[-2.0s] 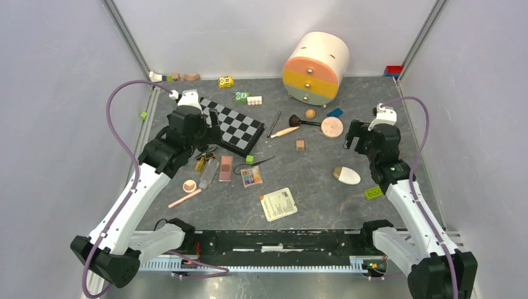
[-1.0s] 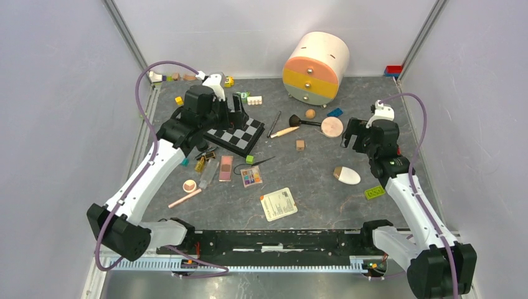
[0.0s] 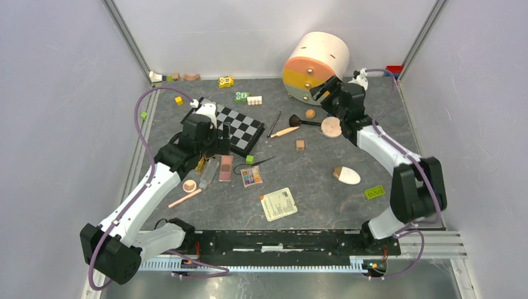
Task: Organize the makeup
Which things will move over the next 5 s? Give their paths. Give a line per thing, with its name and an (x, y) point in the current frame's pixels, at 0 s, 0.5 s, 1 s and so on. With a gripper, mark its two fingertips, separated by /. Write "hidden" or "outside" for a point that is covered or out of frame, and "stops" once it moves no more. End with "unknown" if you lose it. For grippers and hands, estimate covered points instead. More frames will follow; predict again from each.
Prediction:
orange drawer: (312, 67) (312, 67) (312, 67) (311, 67) (308, 69) (303, 73) (298, 77) (295, 82) stops
robot's right gripper: (313, 89)/(326, 99) (301, 72)/(309, 84) (305, 65)/(311, 77) (308, 66)/(312, 73) (307, 69)/(309, 73) (296, 80)/(298, 83) (289, 85)/(292, 88) (286, 90)/(288, 93) (282, 89)/(290, 97) (278, 93)/(293, 102) (302, 111)/(321, 116)

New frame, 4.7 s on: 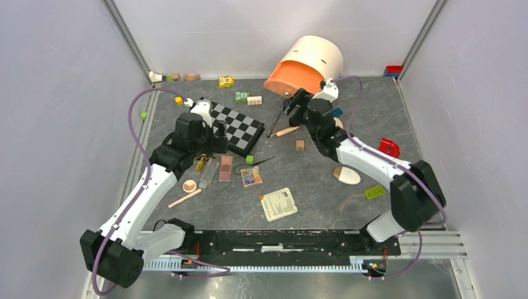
round pink powder puff: (332, 127) (332, 127) (332, 127) (332, 127) (332, 127) (332, 127) (332, 127) (341, 119) (353, 102) (337, 86) (314, 72)
robot's right gripper: (286, 100)/(303, 107) (318, 125)/(339, 129) (341, 145)/(357, 152) (344, 139)/(353, 148) (344, 130)/(351, 137) (342, 129)/(348, 134) (343, 131)/(344, 132) (350, 121)/(350, 121) (366, 105)/(366, 105) (358, 72)/(358, 72) (328, 68)/(328, 68)

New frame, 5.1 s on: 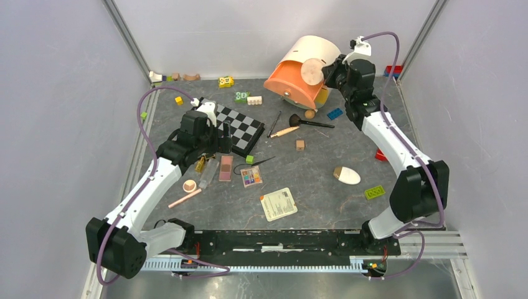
round pink powder puff: (313, 72) (301, 75) (290, 74) (290, 76) stops
robot's right gripper: (325, 68)/(325, 68) (313, 70)/(313, 70) (301, 71)/(301, 71) (301, 74)/(303, 74) (297, 64)/(305, 66) (330, 79)/(343, 82) (327, 116)/(341, 121) (315, 114)/(325, 119) (312, 112)/(320, 118) (310, 109)/(317, 114) (311, 112)/(312, 113)

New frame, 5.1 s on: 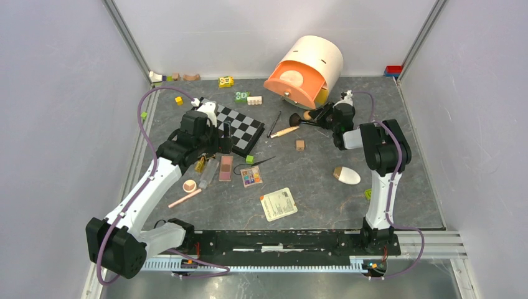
small orange makeup sponge: (309, 115) (313, 116) (336, 111) (329, 86) (321, 83) (314, 81) stops
robot's right gripper: (310, 113)/(312, 114) (317, 113)/(318, 114) (339, 108)/(341, 109) (333, 85)/(335, 85) (318, 75)/(320, 75) (313, 75)/(320, 77) (311, 75)/(321, 78) (316, 63)/(328, 66) (337, 74)/(350, 78) (347, 124)/(366, 131) (334, 146)/(351, 149)

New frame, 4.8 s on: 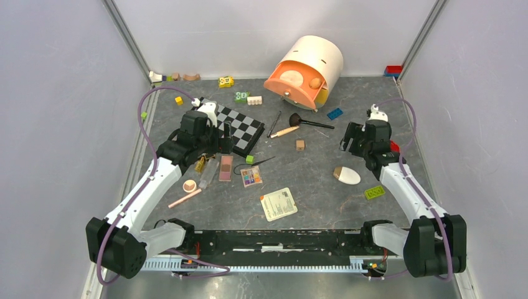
black makeup brush: (311, 123) (311, 123) (311, 123) (311, 123) (311, 123) (311, 123) (309, 122) (311, 121) (314, 127) (325, 132) (332, 111)
robot's right gripper: (342, 142)/(360, 147) (317, 150)/(333, 152) (329, 145)/(344, 150) (335, 122)/(345, 124) (324, 118)/(329, 119) (321, 115)/(326, 116) (315, 123)/(324, 124) (316, 131)/(323, 131) (320, 137)/(321, 137) (328, 145)/(329, 145) (342, 134)/(343, 134)

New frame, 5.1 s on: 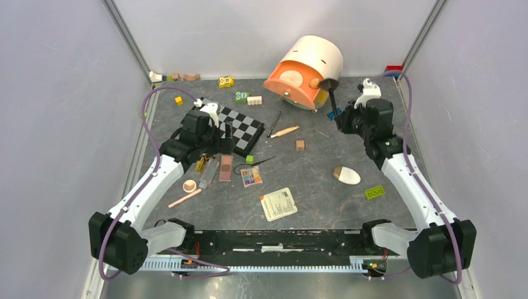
black makeup brush: (333, 102) (312, 81) (308, 75) (306, 77) (304, 80) (304, 78) stops
robot's right gripper: (337, 118)/(338, 118) (322, 94)/(323, 93) (316, 85)/(317, 85) (313, 91)/(314, 91) (314, 92)/(315, 92) (313, 87)/(314, 87) (310, 85)/(312, 85) (306, 86)/(309, 86) (308, 76)/(312, 75) (324, 82)/(332, 80) (334, 127)/(343, 126)

